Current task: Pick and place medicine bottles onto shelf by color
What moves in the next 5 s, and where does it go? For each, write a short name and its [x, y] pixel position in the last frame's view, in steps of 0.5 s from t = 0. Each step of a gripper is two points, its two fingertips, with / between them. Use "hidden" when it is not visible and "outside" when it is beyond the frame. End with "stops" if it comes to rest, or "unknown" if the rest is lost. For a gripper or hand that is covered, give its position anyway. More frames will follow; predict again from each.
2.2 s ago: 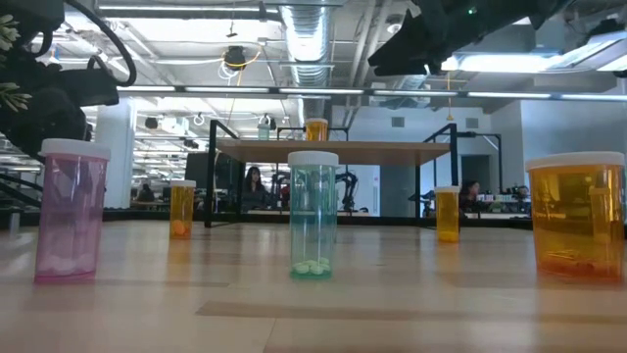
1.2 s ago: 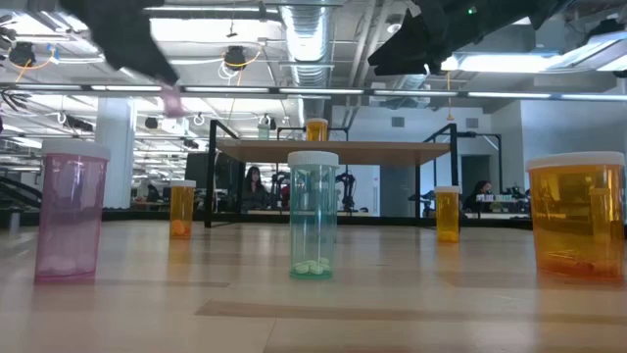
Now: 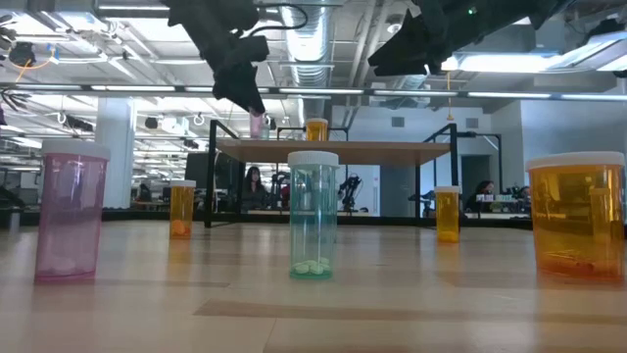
robot's left gripper: [259, 116]/[262, 113] [260, 115]/[263, 113] [262, 125]/[265, 123] [259, 127]/[263, 124] [256, 119]/[262, 114] [245, 90]/[250, 81] [229, 57]/[227, 40] [214, 65]/[209, 46] [218, 79]/[212, 60] [224, 79]/[217, 61] [224, 77]/[218, 57]
robot's right gripper: [369, 63]/[376, 73] [369, 62]/[376, 73] [370, 64]/[377, 75] [370, 64]/[377, 75] [370, 66]/[377, 76] [371, 67]/[378, 77] [369, 64]/[377, 76] [362, 36]/[364, 57] [355, 80]/[351, 98] [339, 149]/[337, 159] [324, 190]/[326, 195]

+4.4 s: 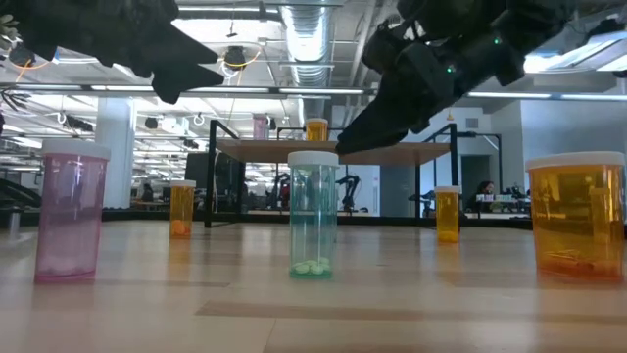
small teal pill bottle: [326, 214] [326, 214] [326, 214] [326, 210] [325, 148] [343, 101] [346, 126] [346, 132] stops
robot's right gripper: [341, 141]/[339, 153] [326, 186]/[328, 192] [323, 195]/[325, 199] [324, 196]/[325, 198] [324, 127]/[325, 133] [342, 81]/[346, 86] [341, 117]/[347, 121] [343, 130]/[349, 134] [345, 129]/[355, 135] [375, 102]/[380, 112] [421, 99]/[417, 112]

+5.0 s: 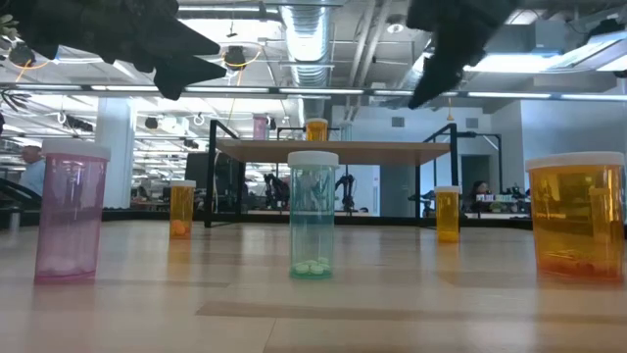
small amber pill bottle: [448, 214] [448, 214] [448, 214] [448, 214] [448, 214] [448, 214] [440, 196] [401, 127] [379, 100] [382, 125] [385, 133]
robot's left gripper: [226, 72]/[219, 52] [227, 69]/[220, 49] [227, 68]/[220, 48] [227, 66]/[221, 45] [227, 66]/[220, 45] [227, 66]/[221, 45] [227, 66]/[221, 45] [229, 55]/[221, 32] [230, 47]/[220, 24] stops
robot's right gripper: [416, 95]/[412, 108] [460, 146]/[450, 155] [449, 182]/[443, 185] [447, 197]/[440, 199] [444, 206]/[437, 207] [444, 207]/[440, 208] [446, 203]/[442, 204] [395, 113]/[395, 119] [372, 81]/[376, 85] [375, 123]/[380, 127] [379, 133]/[385, 137]

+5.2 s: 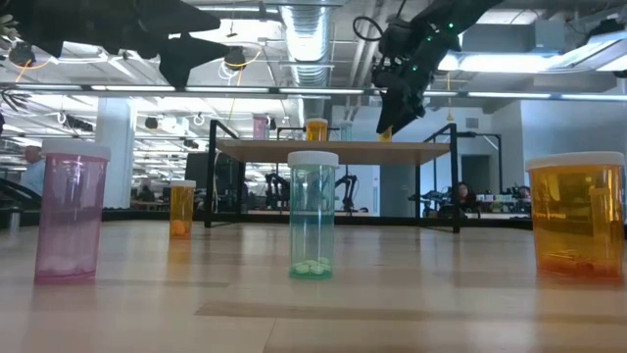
amber pill bottle: [604, 218] [604, 218] [604, 218] [604, 218] [604, 218] [604, 218] [604, 218] [604, 218] [604, 218] [604, 218] [558, 173]
robot's right gripper: [378, 132]/[386, 137] [404, 93]/[412, 102] [461, 68]/[461, 84] [527, 111]/[517, 124] [585, 168]/[575, 172] [605, 191]/[598, 189] [595, 176]/[589, 179] [619, 206]/[614, 204] [612, 209]/[607, 208] [610, 208]/[607, 208] [591, 188]/[588, 190]

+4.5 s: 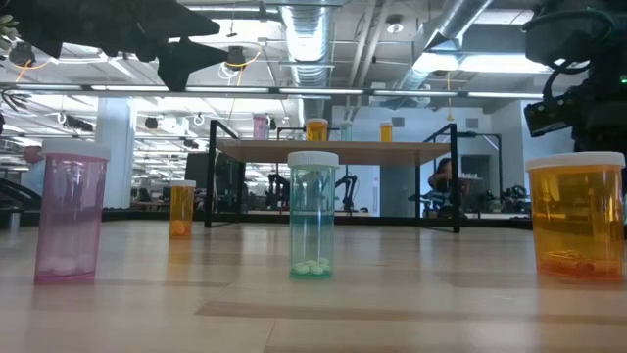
amber pill bottle: [604, 218] [558, 173] [504, 131] [420, 97] [413, 120] [409, 129] stops
robot's left gripper: [228, 55]/[220, 31] [228, 56]/[221, 33] [229, 56]/[221, 33] [229, 57]/[221, 33] [228, 57]/[221, 34] [228, 58]/[221, 35] [228, 58]/[221, 35] [225, 66]/[217, 43] [195, 124]/[186, 108] [186, 176]/[174, 169] [192, 193]/[180, 188]
robot's right gripper: [610, 208]/[607, 208] [591, 188]/[588, 190] [496, 109]/[495, 117] [420, 88]/[422, 93] [404, 113]/[407, 117] [406, 133]/[409, 136] [405, 117]/[412, 124] [419, 65]/[424, 76] [436, 31]/[436, 48] [440, 20]/[438, 39] [438, 4]/[430, 28]

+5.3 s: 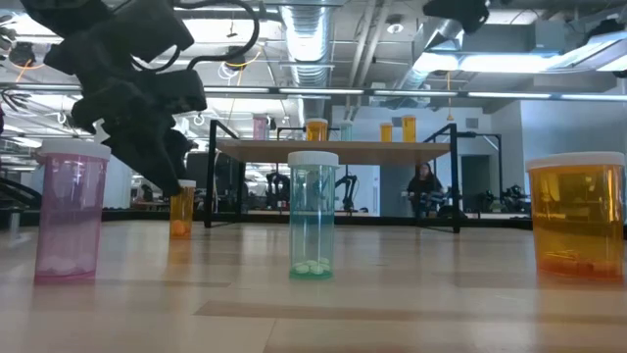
amber bottle with orange pills: [181, 209] [181, 209] [190, 199] [198, 188] [250, 115] [282, 94] [291, 123] [287, 125] [284, 127] stops
robot's left gripper: [191, 199]/[178, 194] [191, 198]/[181, 194] [189, 198]/[183, 195] [204, 177]/[200, 174] [258, 105]/[258, 101] [282, 74]/[285, 70] [291, 115]/[295, 112] [283, 123]/[287, 121] [283, 123]/[287, 121] [278, 112]/[285, 107] [265, 27]/[266, 13]
robot's right gripper: outside/[424, 11] outside stops

